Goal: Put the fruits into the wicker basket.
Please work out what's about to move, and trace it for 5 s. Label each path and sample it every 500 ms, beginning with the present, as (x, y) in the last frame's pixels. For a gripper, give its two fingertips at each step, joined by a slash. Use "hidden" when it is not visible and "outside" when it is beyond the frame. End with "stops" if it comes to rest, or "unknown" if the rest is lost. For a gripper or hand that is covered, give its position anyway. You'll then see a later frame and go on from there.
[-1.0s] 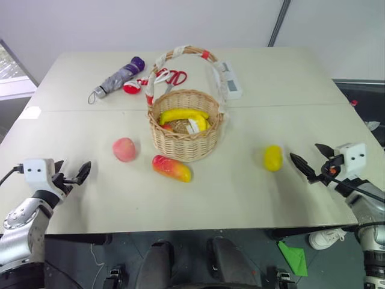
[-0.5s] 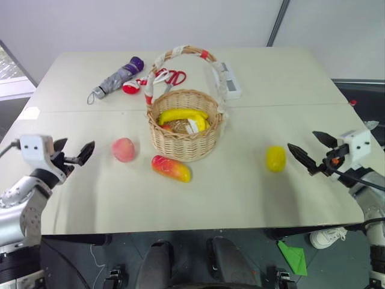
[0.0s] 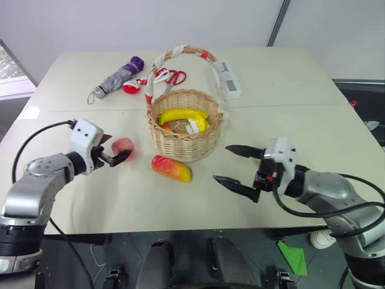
pink peach: (124, 149) (123, 148) (169, 104) hidden hidden hidden hidden hidden hidden hidden hidden
red and yellow mango: (171, 169) (171, 169) (171, 169) (171, 169) (170, 169) (168, 169) (179, 146) (180, 121) (183, 122) (179, 122) (177, 122)
yellow lemon: (276, 158) (276, 158) (276, 158) (273, 158) (271, 157) (271, 157) (271, 157) (271, 157) (271, 157) (268, 152) (254, 131)
left gripper: (112, 136)/(132, 150) (119, 140)/(135, 152) (161, 96)/(184, 114) (165, 98)/(182, 119) (145, 126)/(160, 149) (128, 149)/(142, 173) (122, 140)/(137, 161) (143, 137)/(157, 158) (170, 143)/(183, 170) (186, 147)/(196, 175) (176, 145)/(187, 171)
right gripper: (213, 176)/(225, 148) (202, 178)/(214, 150) (205, 167)/(218, 140) (196, 173)/(209, 147) (180, 176)/(190, 156) (167, 178)/(174, 164) (183, 159)/(192, 141) (180, 114)/(197, 104) (237, 145)/(257, 129) (259, 149)/(276, 145) (246, 134)/(262, 125)

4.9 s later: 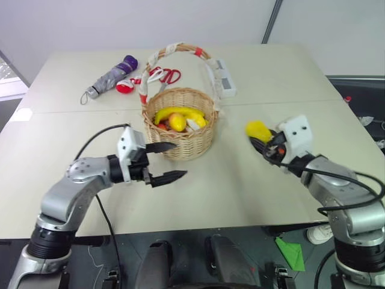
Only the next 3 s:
red and yellow mango: (177, 122) (177, 122) (177, 122) (177, 122) (238, 107) (287, 109) (290, 111)
yellow lemon: (259, 132) (235, 127) (212, 121) (195, 117) (259, 105) (306, 110) (310, 112)
wicker basket with handle: (180, 110) (180, 110) (180, 110) (182, 110) (251, 95) (299, 98) (303, 100)
left gripper: (177, 146)/(188, 172) (170, 143)/(182, 168) (164, 140)/(177, 164) (158, 138)/(173, 161) (162, 141)/(175, 164) (168, 133)/(182, 156) (155, 131)/(170, 150)
right gripper: (249, 137)/(265, 128) (233, 124)/(251, 114) (217, 110)/(237, 101) (203, 97)/(221, 89) (274, 105)/(285, 88) (325, 115)/(341, 102) (331, 123)/(365, 119)

